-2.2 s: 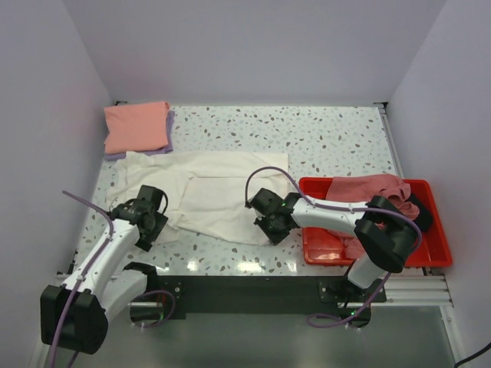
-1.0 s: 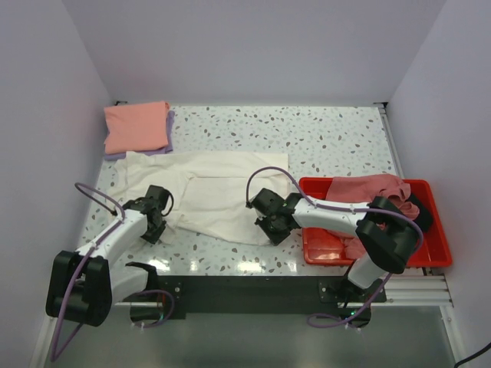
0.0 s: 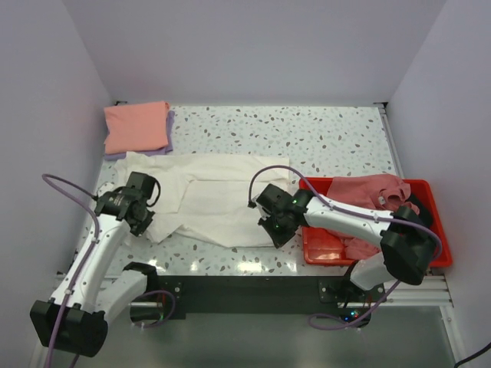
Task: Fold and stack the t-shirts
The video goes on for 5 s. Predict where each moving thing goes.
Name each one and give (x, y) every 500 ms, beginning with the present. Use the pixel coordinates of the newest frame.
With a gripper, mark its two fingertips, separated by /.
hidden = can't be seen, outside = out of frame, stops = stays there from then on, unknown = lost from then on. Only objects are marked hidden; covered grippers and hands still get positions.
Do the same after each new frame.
white t-shirt with red print: (202, 198) (202, 199) (203, 195) (205, 190) stops
robot's left gripper: (142, 227)/(142, 227) (134, 228)/(134, 228) (137, 215)/(137, 215) (136, 197)/(136, 197) (134, 189)/(134, 189) (139, 181)/(139, 181) (139, 177)/(146, 169) (132, 174)/(149, 153) (146, 199)/(164, 180) (156, 173)/(174, 158) (163, 164)/(183, 152)
robot's right gripper: (276, 246)/(277, 245) (278, 244)/(278, 243) (279, 224)/(280, 223) (275, 202)/(276, 202) (278, 189)/(279, 188) (278, 187)/(279, 187) (277, 184)/(281, 183) (269, 176)/(293, 169) (252, 195)/(274, 185) stops

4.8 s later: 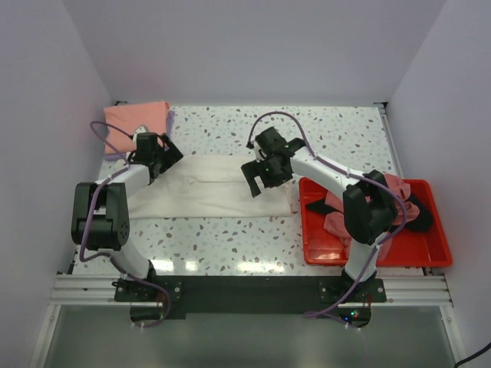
white t-shirt with red print: (206, 187) (206, 187) (206, 187) (206, 188) (215, 215) (241, 216) (247, 206) (249, 202) (249, 200) (246, 193) (242, 191)
robot's left gripper: (161, 168)/(180, 154) (164, 154)/(186, 144) (154, 169)/(177, 157) (163, 186)/(183, 173) (180, 200)/(201, 189) (229, 184)/(252, 180) (259, 163)/(281, 164) (237, 154)/(260, 156) (231, 149)/(253, 150) (233, 137)/(254, 136) (232, 134)/(253, 134)
robot's right gripper: (254, 195)/(275, 185) (253, 192)/(275, 182) (244, 177)/(266, 169) (242, 184)/(263, 177) (248, 242)/(269, 231) (255, 267)/(275, 254) (238, 261)/(257, 248) (234, 246)/(253, 231) (241, 226)/(262, 216) (240, 231)/(260, 221) (231, 224)/(253, 213)

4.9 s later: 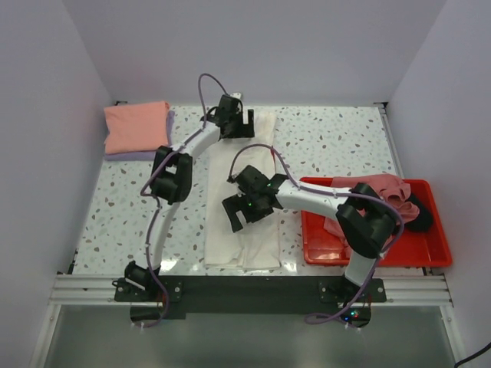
white t-shirt with red print: (242, 191) (242, 191) (242, 191) (242, 191) (242, 191) (241, 191) (240, 191) (239, 193) (238, 195) (239, 185) (239, 170)
robot's left gripper: (232, 135)/(253, 134) (218, 122)/(243, 121) (197, 234)/(223, 232) (200, 260)/(215, 258) (207, 265)/(208, 265) (204, 264)/(204, 264) (203, 264)/(203, 264) (202, 265)/(202, 265) (201, 268)/(201, 268) (206, 240)/(206, 240) (205, 196)/(205, 196)
robot's right gripper: (234, 230)/(255, 219) (248, 203)/(273, 195) (260, 236)/(283, 229) (258, 248)/(281, 242) (259, 249)/(282, 245) (257, 266)/(280, 257) (263, 265)/(278, 260) (271, 270)/(272, 270) (267, 274)/(267, 274) (267, 239)/(268, 239) (268, 203)/(268, 203)

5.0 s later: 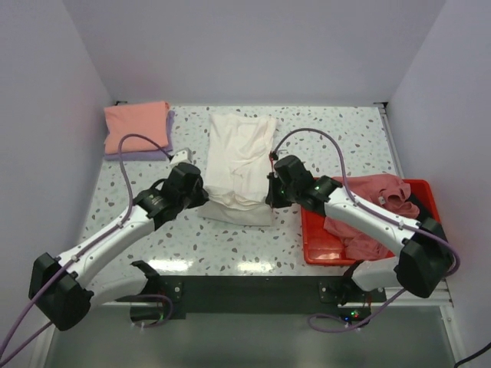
robot's left gripper: (206, 194)/(206, 194) (209, 174)/(209, 174) (209, 168)/(209, 168) (211, 170)/(212, 170) (198, 168)/(221, 162) (182, 207)/(203, 198) (179, 222)/(200, 212) (180, 223)/(201, 213) (189, 216)/(201, 211) (204, 207)/(204, 207) (194, 215)/(194, 215)
robot's right gripper: (267, 201)/(268, 201) (268, 180)/(268, 180) (266, 172)/(266, 172) (267, 172)/(268, 172) (255, 166)/(278, 166) (232, 198)/(253, 192) (223, 177)/(244, 171) (233, 158)/(255, 153) (260, 179)/(284, 176) (268, 194)/(293, 192) (255, 221)/(278, 213)

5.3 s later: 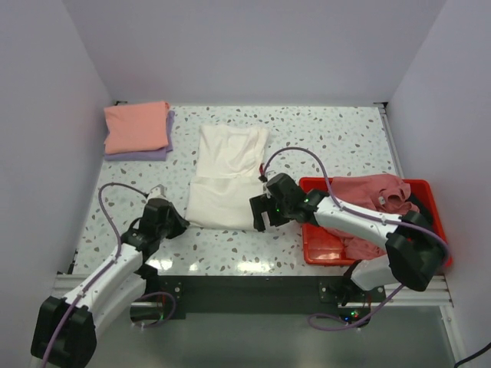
white t-shirt with red print: (228, 178) (225, 181) (226, 185) (224, 199) (218, 218) (214, 226) (213, 225) (214, 223) (217, 222) (219, 222) (221, 222)
robot's left gripper: (187, 223)/(187, 223) (186, 229)/(186, 229) (186, 231)/(186, 231) (179, 217)/(179, 217) (161, 212)/(161, 212) (156, 209)/(156, 209) (164, 199)/(164, 199) (172, 185)/(172, 185) (181, 178)/(181, 178) (189, 182)/(190, 181) (181, 180)/(203, 168)
robot's right gripper: (254, 226)/(277, 218) (253, 234)/(266, 228) (255, 237)/(256, 237) (256, 248)/(257, 247) (251, 262)/(251, 261) (245, 263)/(245, 263) (247, 245)/(248, 245) (251, 224)/(252, 224) (256, 215)/(256, 215) (260, 212)/(261, 212) (255, 197)/(271, 200)

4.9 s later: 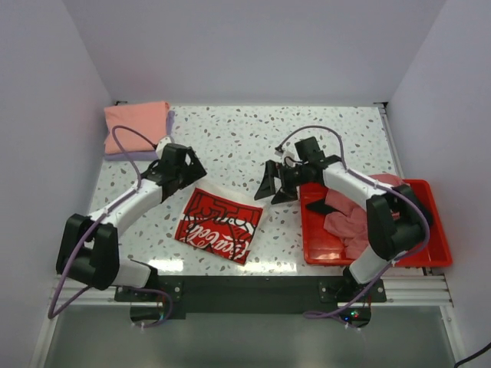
white t-shirt with red print: (221, 222) (221, 222) (221, 221) (220, 219) (219, 216) (220, 214) (220, 214) (221, 212) (223, 210) (217, 193) (213, 174)
robot's left gripper: (180, 183)/(202, 171) (189, 186)/(211, 176) (198, 194)/(220, 186) (194, 197)/(216, 188) (177, 196)/(200, 186) (171, 193)/(195, 182) (175, 221)/(197, 211) (182, 217)/(198, 210) (197, 210)/(198, 210) (192, 184)/(193, 184) (178, 145)/(179, 145)
robot's right gripper: (255, 198)/(271, 203) (236, 222)/(250, 219) (236, 219)/(254, 219) (240, 206)/(256, 210) (235, 190)/(252, 191) (257, 185)/(277, 179) (280, 196)/(303, 192) (280, 197)/(303, 193) (280, 197)/(303, 192) (281, 199)/(304, 193) (284, 197)/(308, 190)

